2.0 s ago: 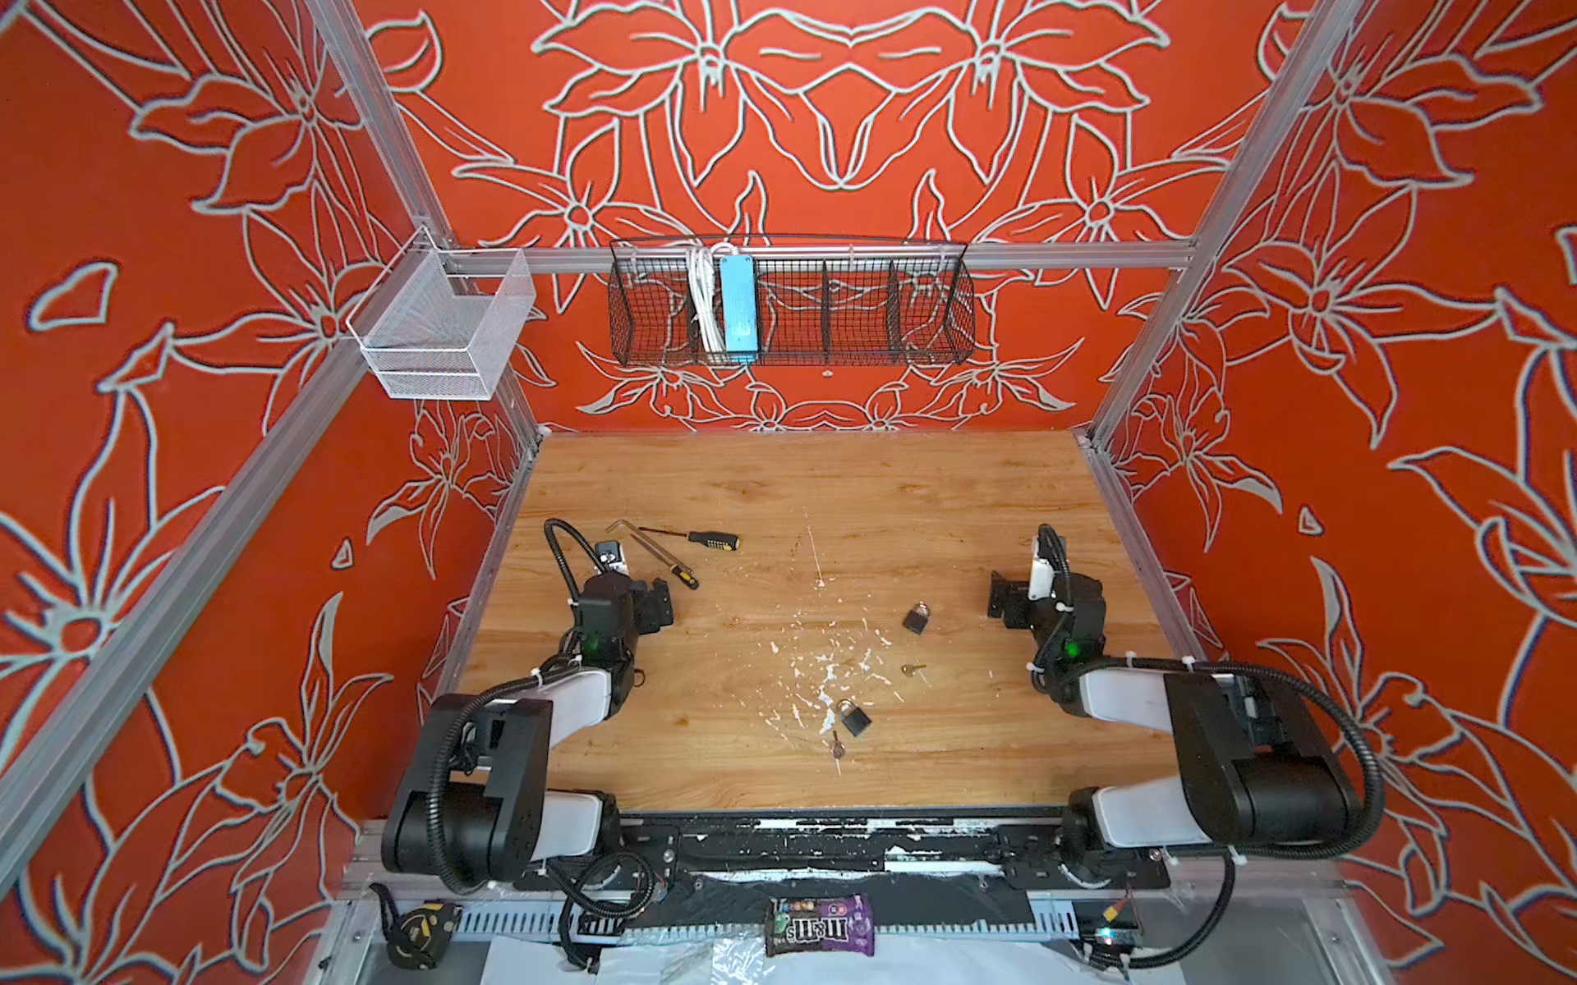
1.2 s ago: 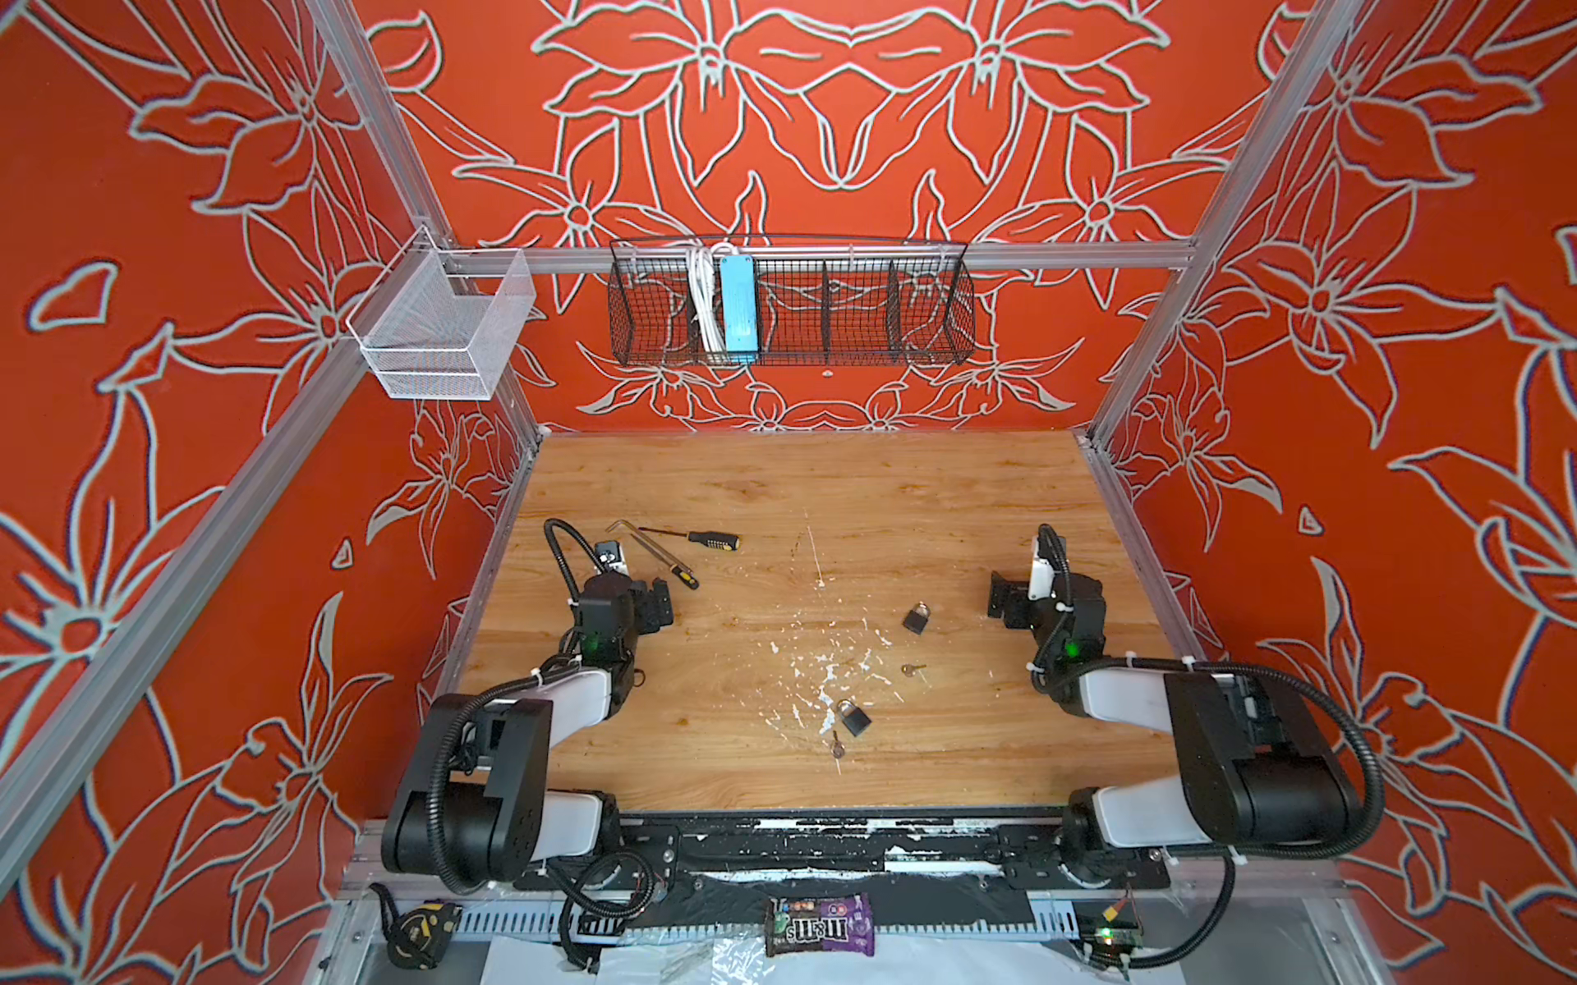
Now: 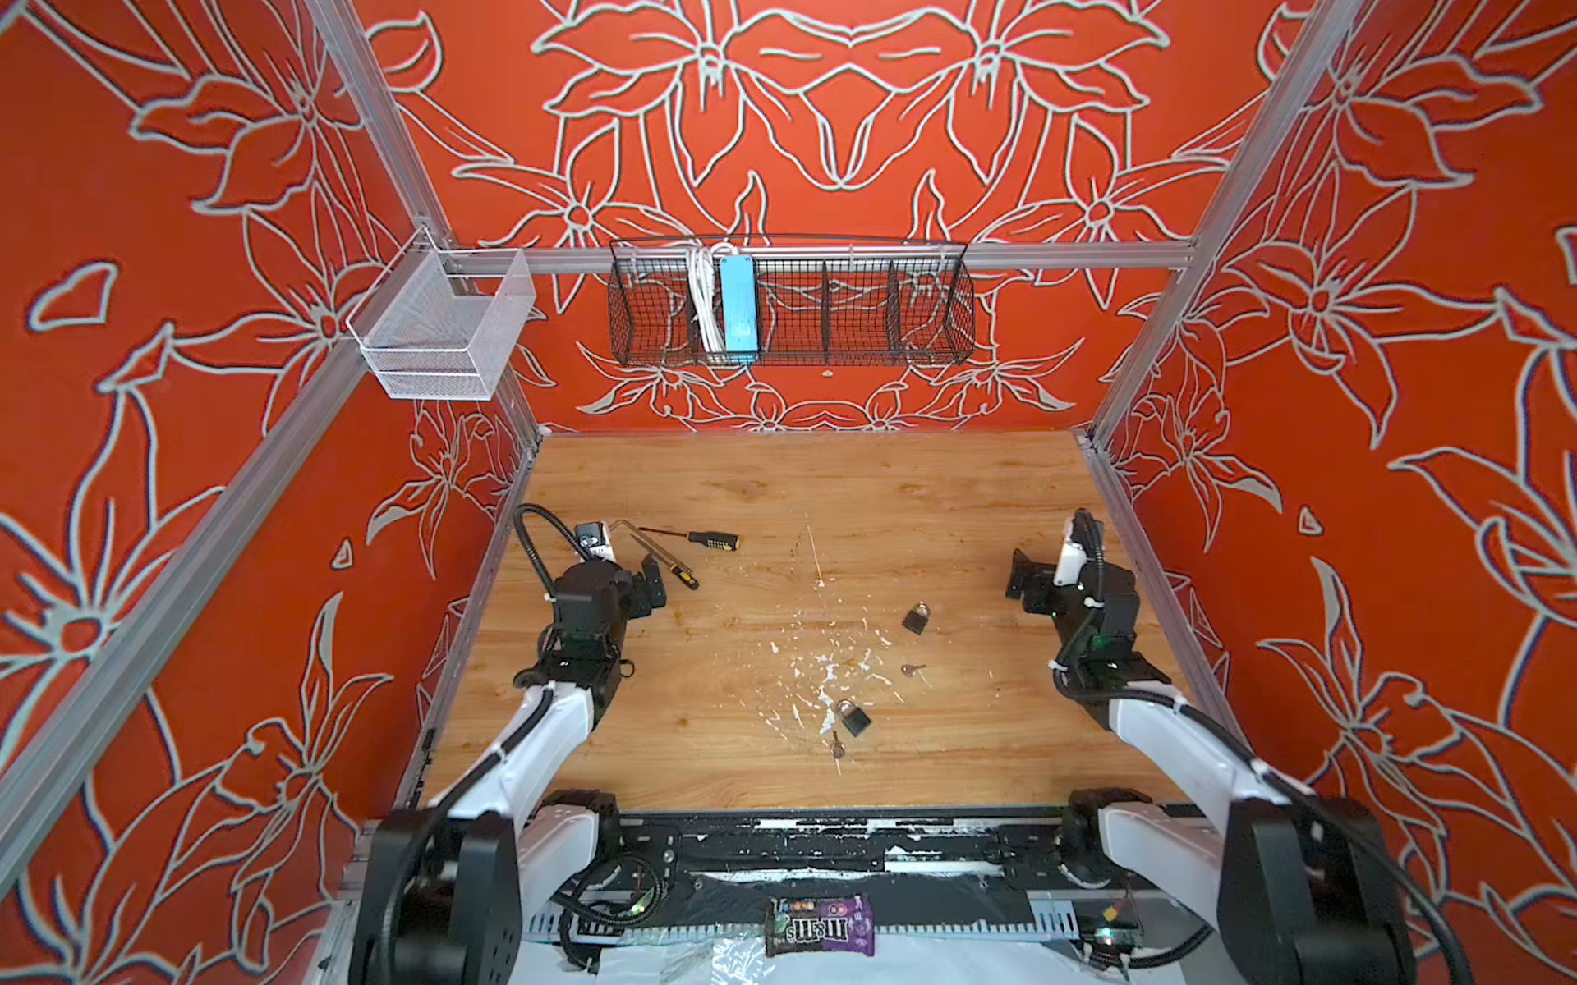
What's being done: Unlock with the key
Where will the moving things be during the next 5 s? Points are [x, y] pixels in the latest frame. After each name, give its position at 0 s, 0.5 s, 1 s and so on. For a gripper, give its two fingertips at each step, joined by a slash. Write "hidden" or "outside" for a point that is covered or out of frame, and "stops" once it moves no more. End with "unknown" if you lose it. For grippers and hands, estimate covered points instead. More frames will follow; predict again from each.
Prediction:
robot's left gripper: [588, 568]/[649, 558] [570, 596]/[621, 564] [636, 591]/[682, 560] [727, 622]/[778, 605] [767, 646]/[821, 634] [779, 645]/[833, 632] [784, 641]/[837, 626] stops
robot's right gripper: [1017, 552]/[1081, 558] [1026, 566]/[1081, 591] [978, 587]/[1028, 607] [924, 641]/[972, 651] [909, 673]/[945, 678] [903, 680]/[932, 681] [900, 677]/[918, 676] [901, 673]/[911, 672] [902, 669]/[903, 669] [898, 662]/[899, 662] [895, 657]/[896, 657]

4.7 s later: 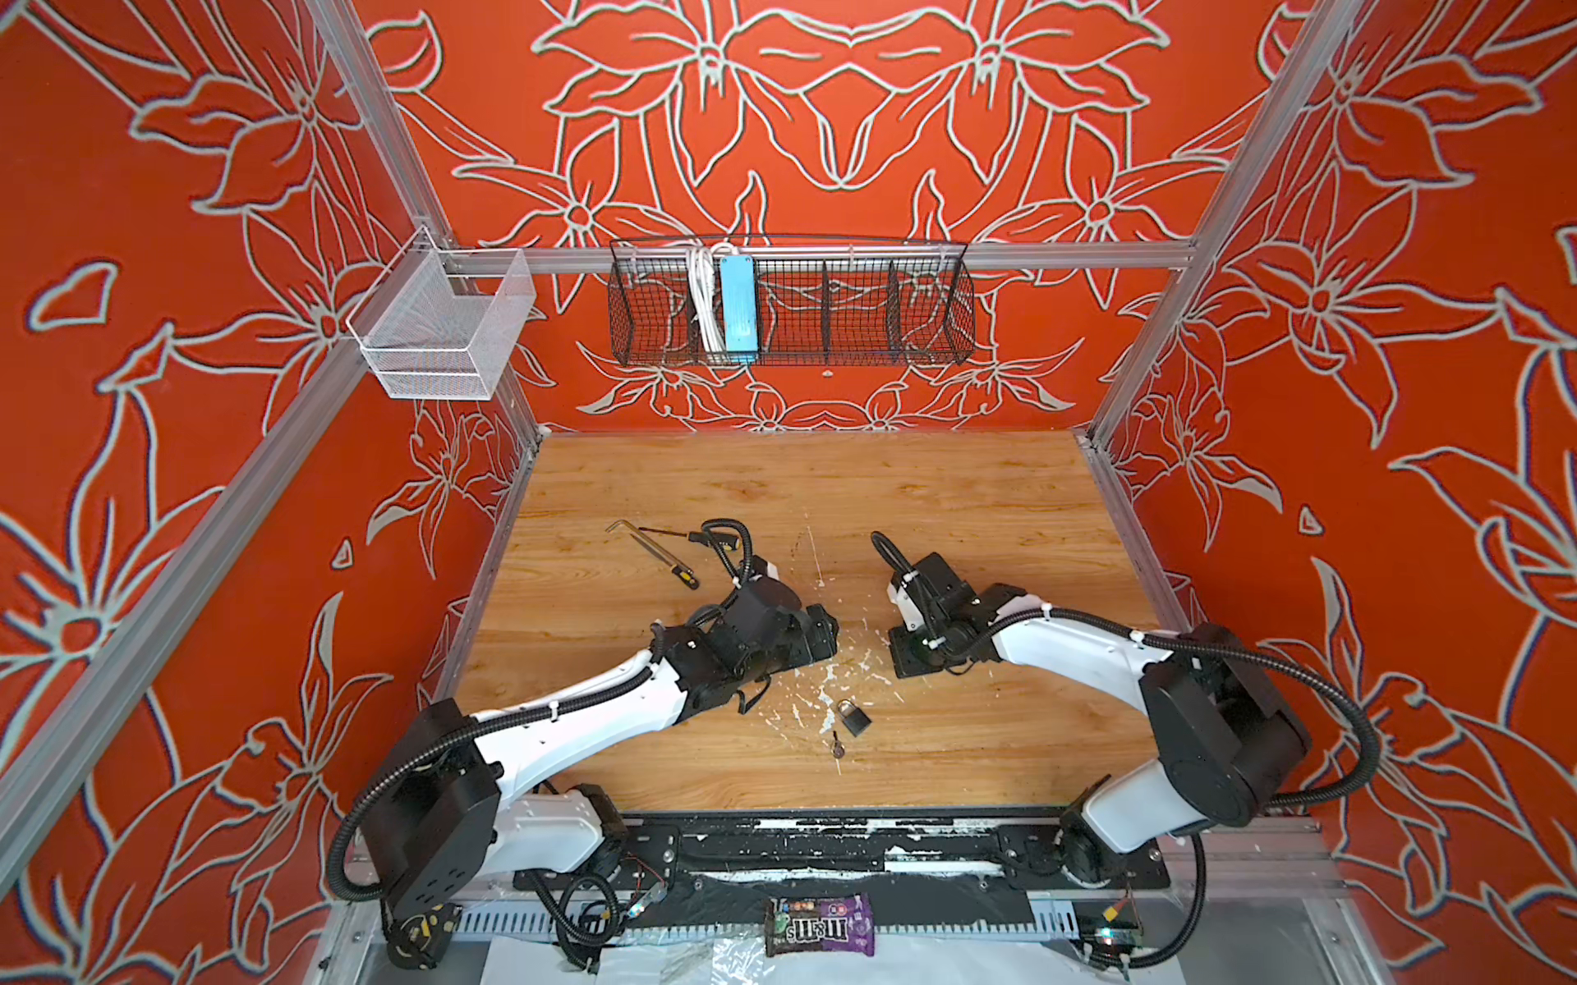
small silver key: hidden hidden [869, 639] [845, 625] [823, 606] [811, 598] [810, 601] [809, 601] [810, 600] [805, 594] [796, 589]
robot's left gripper: [781, 641]/[835, 625] [781, 631]/[830, 608] [784, 644]/[822, 607] [806, 645]/[830, 593] [824, 631]/[838, 573] [831, 618]/[837, 557] [815, 610]/[816, 555] [816, 603]/[817, 564] stops
robot's right gripper: [897, 662]/[898, 662] [889, 649]/[890, 648] [872, 639]/[873, 639] [851, 629]/[852, 628] [826, 600]/[827, 599] [814, 600]/[815, 600] [816, 602]/[817, 601] [816, 601]/[816, 601] [819, 604]/[819, 603] [806, 595]/[806, 595] [789, 584]/[789, 584]

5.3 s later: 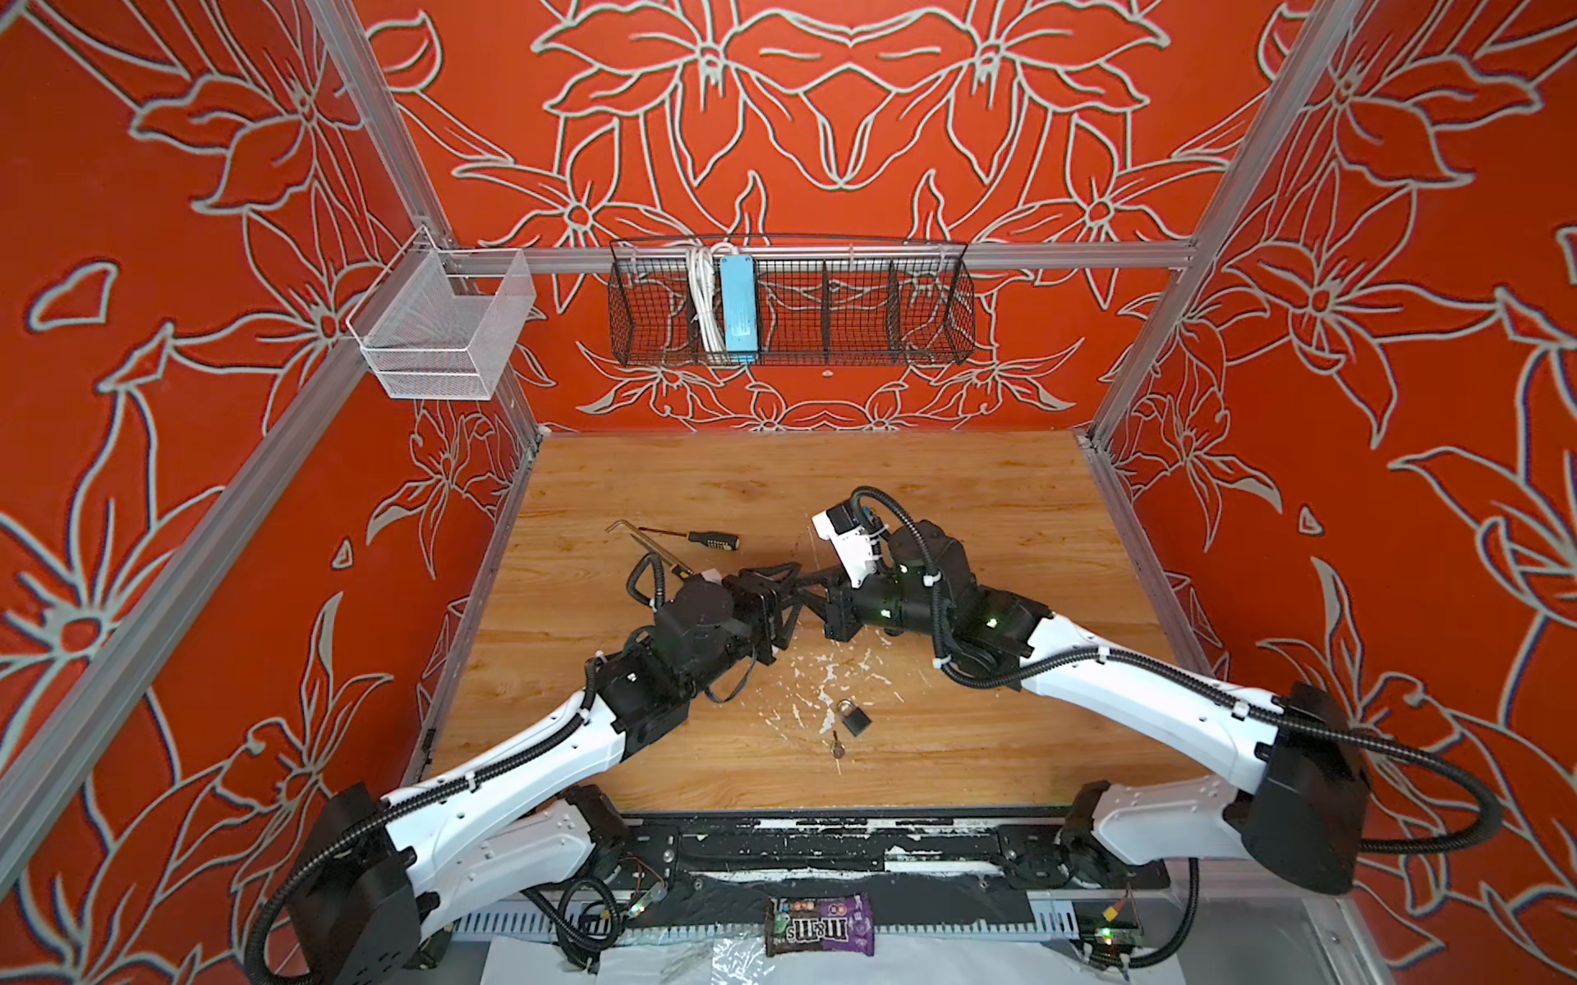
robot's left gripper: [801, 597]/[799, 566] [794, 591]/[791, 566] [790, 588]/[788, 574] [788, 582]/[787, 579] [786, 582]/[786, 581] [781, 579]/[782, 578] [802, 568]/[803, 567] [809, 566]/[810, 566] stops
robot's right gripper: [787, 589]/[787, 589] [794, 596]/[794, 595] [795, 598]/[796, 598] [797, 599]/[798, 599] [797, 606]/[807, 599] [806, 619]/[823, 611] [812, 583]/[823, 585] stops

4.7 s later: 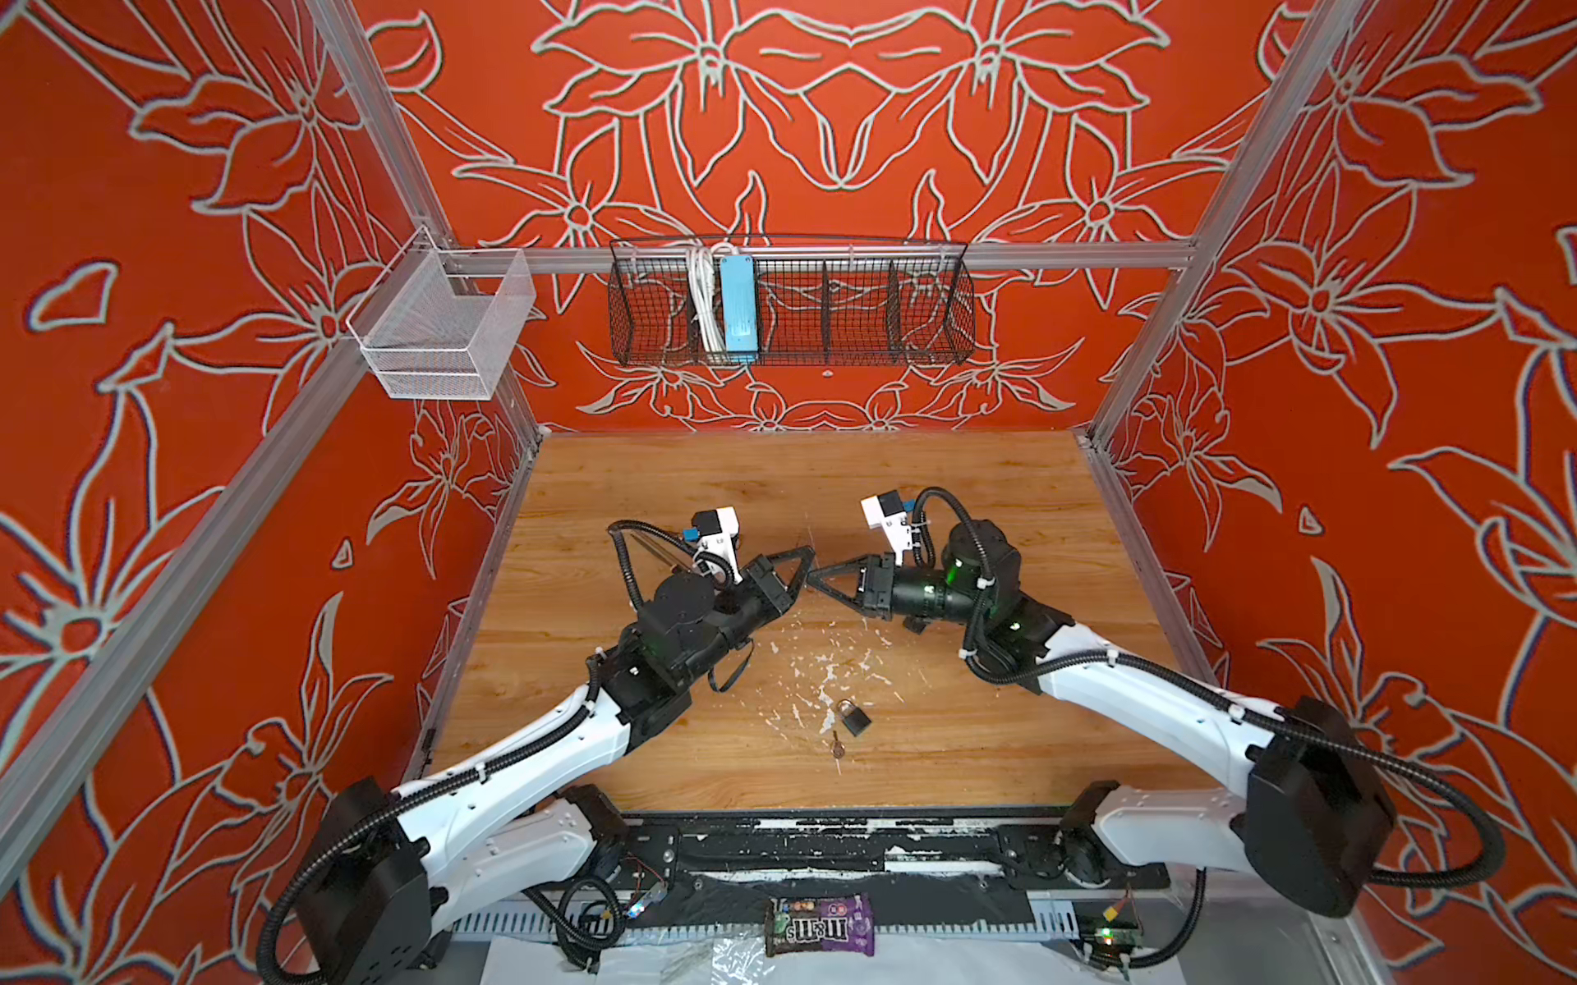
small silver key: [801, 576] [835, 583] [875, 599] [923, 628] [945, 641] [955, 641] [956, 640] [952, 638] [937, 644] [916, 651] [909, 654]
robot's left gripper: [813, 554]/[814, 553] [790, 564]/[810, 548] [776, 599]/[820, 567] [841, 599]/[897, 587] [888, 615]/[937, 616] [902, 613]/[946, 617] [902, 614]/[939, 620] [902, 616]/[928, 622] [877, 626]/[896, 628] [818, 648]/[843, 644] [821, 650]/[850, 644]
robot's right gripper: [808, 579]/[808, 580] [827, 580]/[828, 580] [890, 621]/[891, 621] [937, 639]/[938, 639] [953, 644]/[954, 645] [963, 643]/[964, 643] [964, 642]/[965, 642] [960, 640]/[961, 641] [949, 645]/[950, 646] [922, 654]/[923, 654] [915, 657]/[915, 657]

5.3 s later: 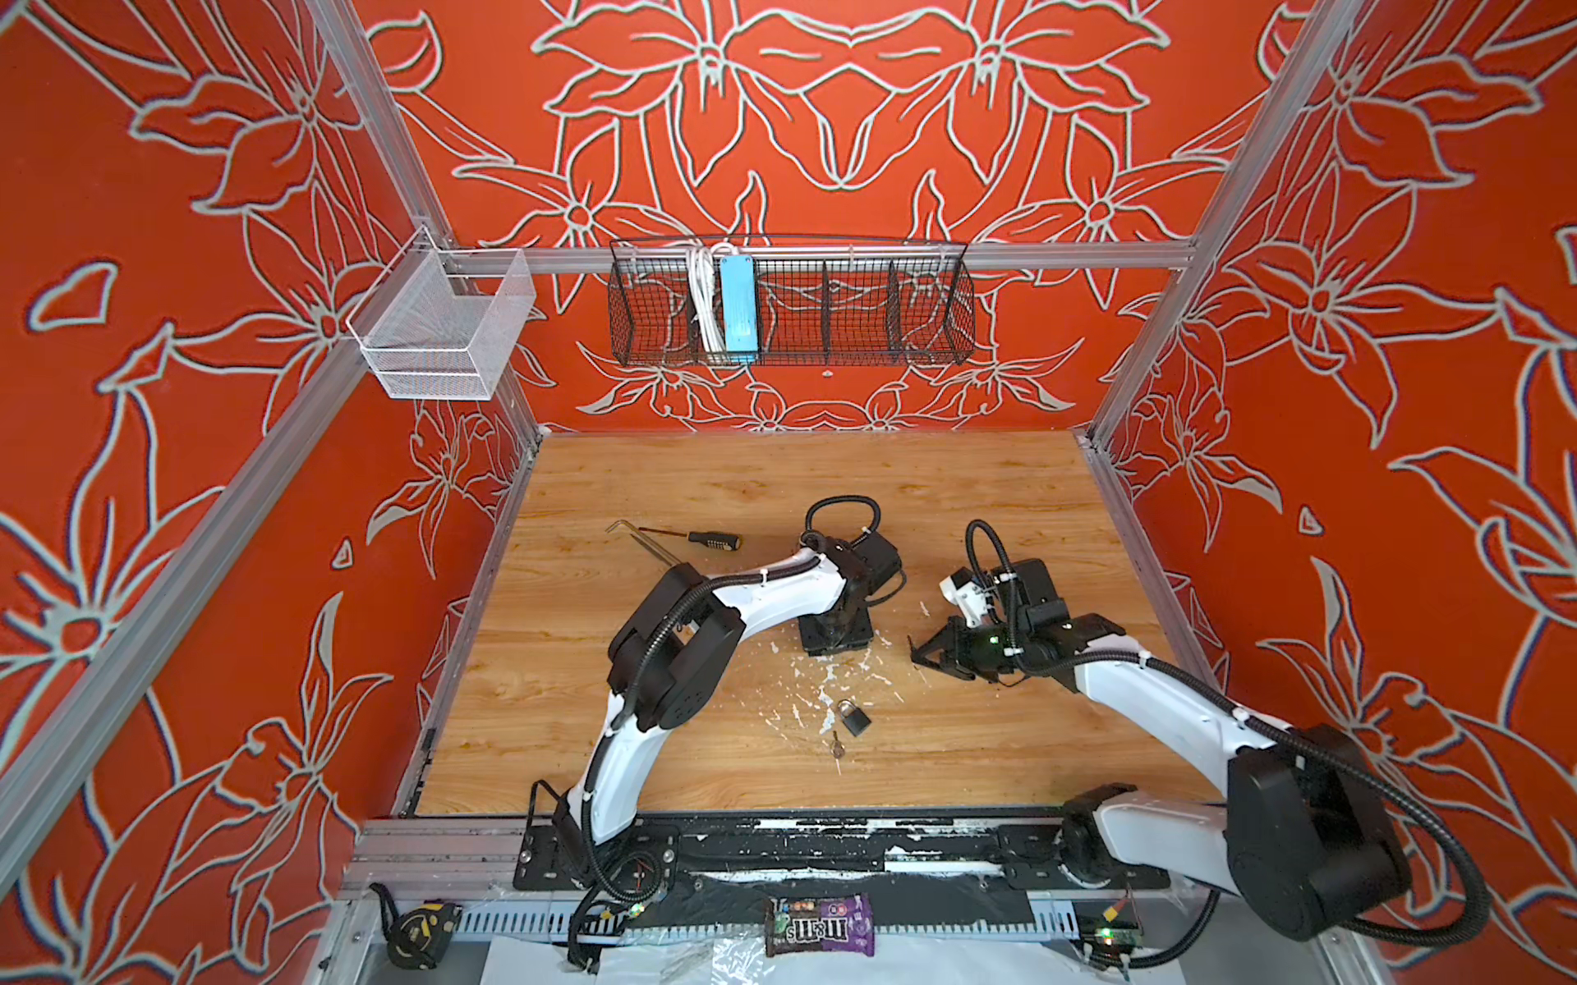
small silver key: [907, 655] [907, 655] [903, 657] [881, 658] [856, 659] [830, 660] [825, 655] stops
robot's left gripper: [822, 651]/[848, 646] [822, 651]/[842, 648] [820, 651]/[838, 649] [814, 641]/[832, 634] [816, 625]/[833, 616] stops
robot's right gripper: [913, 658]/[914, 658] [913, 658]/[914, 658] [911, 658]/[912, 658] [892, 663]/[893, 663] [859, 670]/[859, 671] [836, 662]/[837, 662] [831, 657]/[831, 657] [826, 651]/[826, 651] stops

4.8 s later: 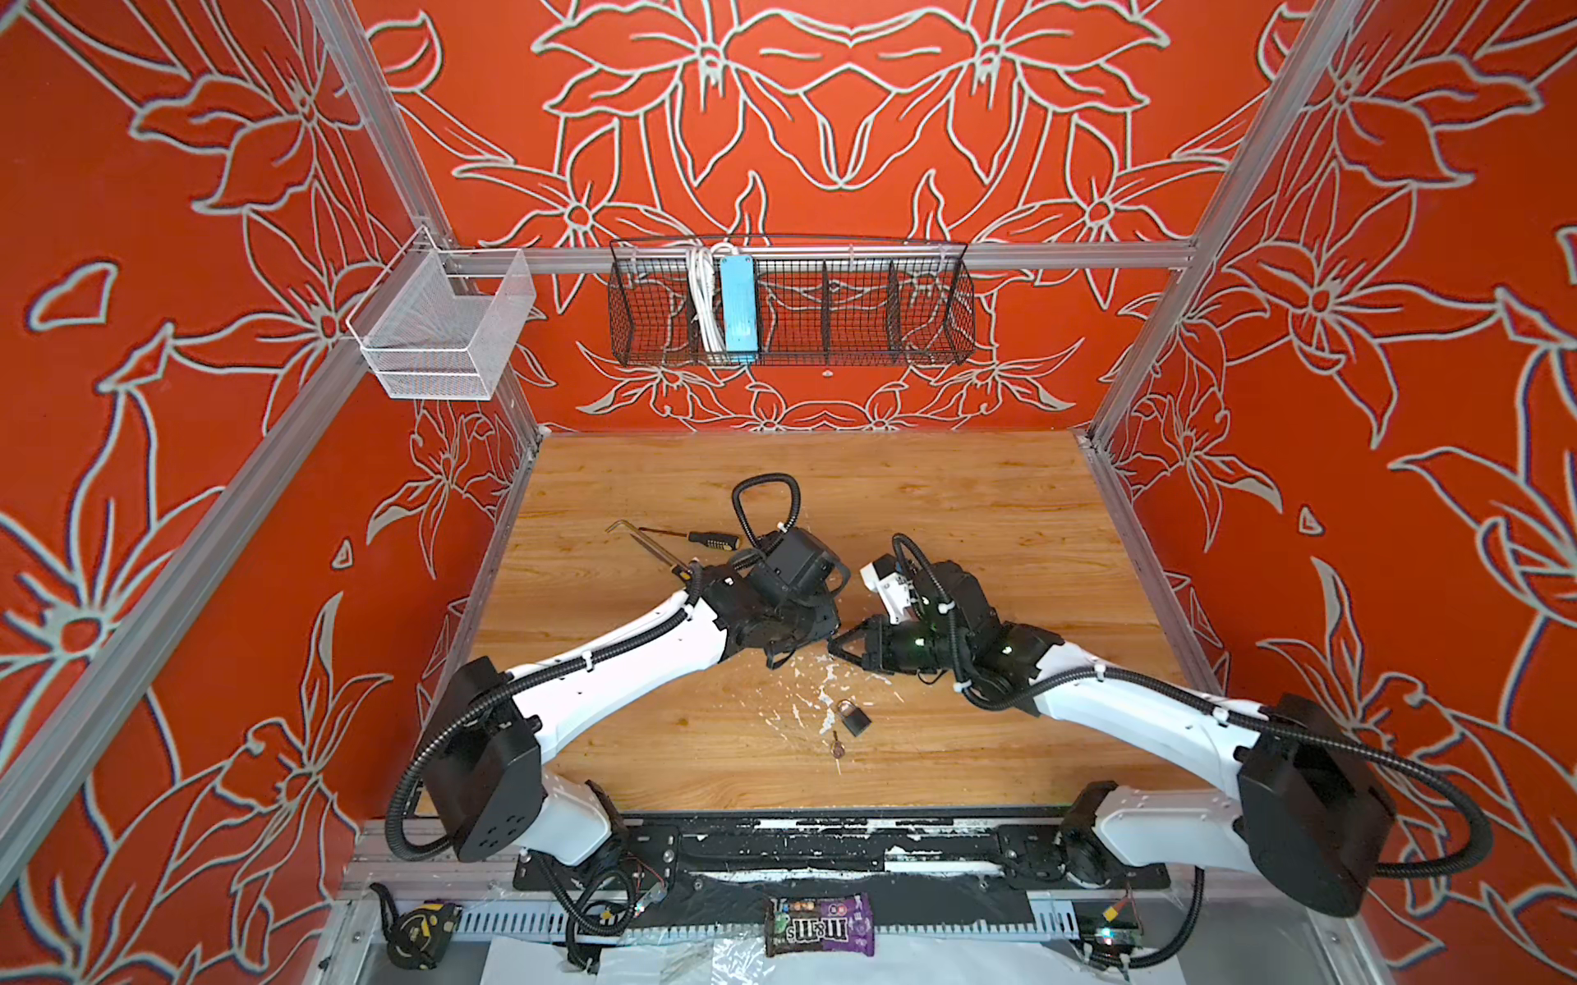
small silver key: [823, 648] [828, 643] [834, 632] [840, 622] [844, 612] [840, 608] [838, 606] [841, 606] [844, 602] [840, 595] [834, 593]
robot's left gripper: [815, 626]/[832, 618] [822, 630]/[839, 622] [828, 624]/[845, 615] [824, 602]/[840, 591] [828, 597]/[843, 586] stops
robot's right gripper: [831, 647]/[831, 647] [835, 642]/[835, 643] [838, 635]/[840, 635] [847, 639]/[855, 641] [851, 609]/[859, 612] [846, 605]/[851, 608] [843, 607]/[845, 608] [846, 603]/[847, 603] [858, 610]/[865, 610] [847, 604]/[858, 606] [840, 597]/[847, 599]

